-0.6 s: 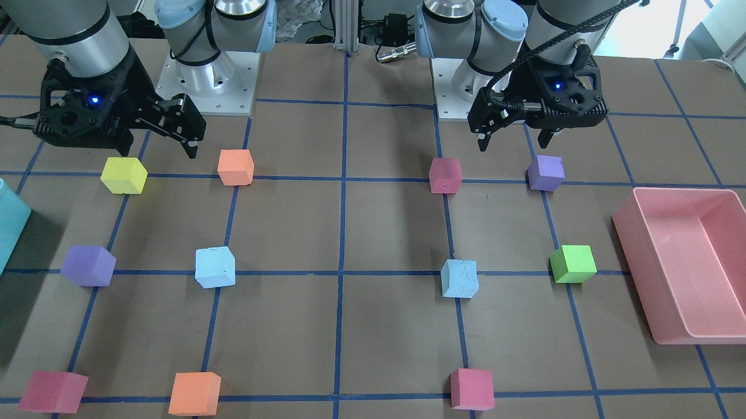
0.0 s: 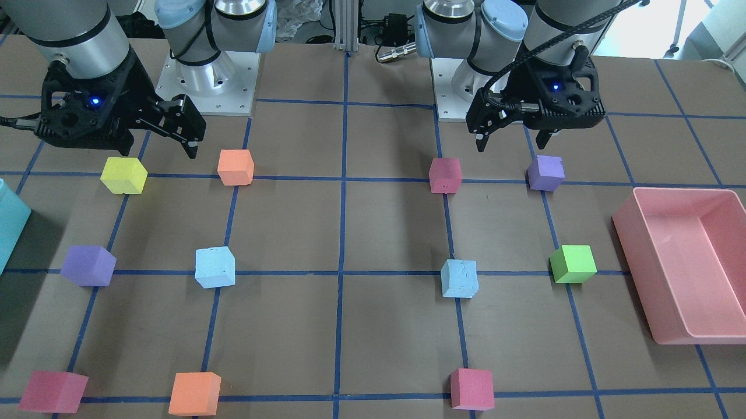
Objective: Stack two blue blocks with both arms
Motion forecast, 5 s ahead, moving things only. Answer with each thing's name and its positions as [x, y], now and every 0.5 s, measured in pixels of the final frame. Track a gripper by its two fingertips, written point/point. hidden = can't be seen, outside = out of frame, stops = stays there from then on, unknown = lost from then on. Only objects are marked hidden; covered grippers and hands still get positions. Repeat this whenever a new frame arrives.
light blue block: [214, 267] [214, 267] [214, 267] [214, 267] [214, 267] [214, 267] [214, 267] [231, 261] [271, 247] [312, 233] [322, 231]
robot's left gripper: [536, 147]/[481, 149] [528, 158]/[475, 161] [513, 201]/[464, 205] [503, 239]/[457, 246] [489, 262]/[447, 269] [475, 269]/[435, 274] [471, 279]/[437, 281] [469, 279]/[444, 281] [470, 276]/[445, 278] [480, 271]/[456, 273] [483, 267]/[459, 268]
robot's right gripper: [193, 154]/[131, 151] [193, 154]/[131, 152] [194, 157]/[133, 155] [192, 217]/[136, 214] [216, 262]/[166, 262] [232, 268]/[186, 269] [236, 276]/[193, 278] [229, 280]/[202, 282] [257, 266]/[229, 268] [325, 239]/[301, 239] [343, 237]/[320, 237]

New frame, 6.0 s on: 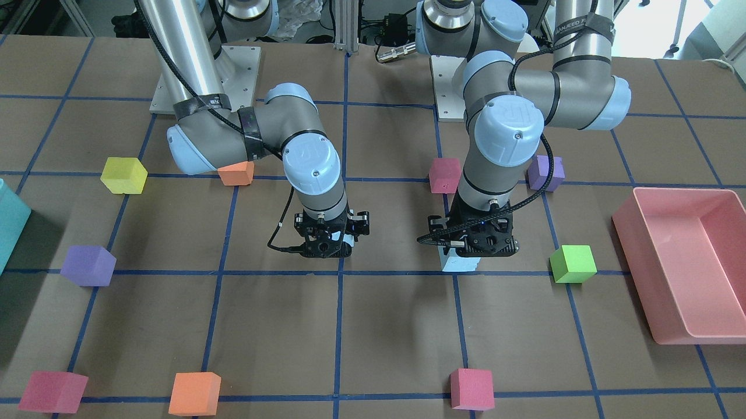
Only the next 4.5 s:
light blue block: [459, 253] [444, 241] [419, 227] [375, 211] [351, 210] [342, 213] stops
robot's left gripper: [471, 252]/[447, 252] [467, 241]/[443, 241] [430, 226]/[407, 227] [381, 208]/[358, 208] [358, 210]/[336, 211] [355, 214]/[332, 215] [355, 214]/[323, 215] [366, 208]/[322, 209] [456, 196]/[406, 194] [531, 178]/[477, 175]
robot's right gripper: [351, 238]/[324, 238] [358, 247]/[316, 246] [294, 249]/[244, 246] [228, 216]/[173, 210] [204, 177]/[147, 172] [193, 170]/[134, 165] [192, 159]/[133, 154] stops

